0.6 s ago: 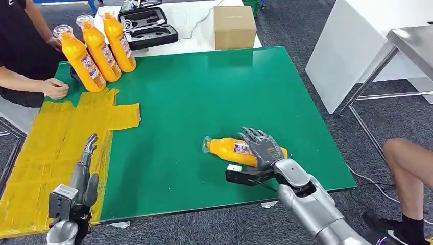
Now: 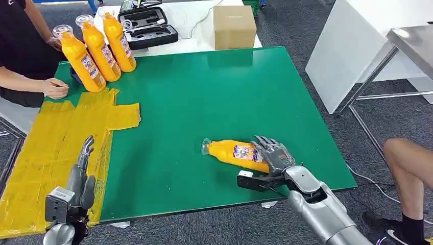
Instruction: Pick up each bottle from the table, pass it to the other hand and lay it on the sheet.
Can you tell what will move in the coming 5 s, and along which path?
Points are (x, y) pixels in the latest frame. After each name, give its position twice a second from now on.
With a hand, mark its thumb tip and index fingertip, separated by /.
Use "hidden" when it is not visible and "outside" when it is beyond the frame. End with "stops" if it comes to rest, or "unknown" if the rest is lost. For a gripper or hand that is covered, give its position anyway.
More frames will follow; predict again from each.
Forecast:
orange juice bottle: (245, 154) (246, 153) (248, 152) (233, 120) (190, 125) (149, 131) (123, 146) (120, 150) (116, 140) (111, 130) (99, 122)
left robot hand: (92, 177)/(91, 137) (95, 172)/(96, 133) (98, 167)/(100, 129) (112, 159)/(106, 127) (133, 159)/(128, 132) (149, 159)/(146, 133) (146, 158)/(141, 123) (144, 160)/(137, 128) (138, 150)/(121, 124) (133, 141)/(106, 120) (115, 133)/(84, 112)
right robot hand: (259, 173)/(252, 141) (261, 169)/(257, 141) (263, 165)/(262, 141) (248, 149)/(248, 115) (213, 152)/(210, 118) (178, 157)/(174, 125) (150, 169)/(148, 140) (148, 172)/(147, 143) (155, 166)/(156, 135) (163, 160)/(164, 127) (172, 150)/(176, 116)

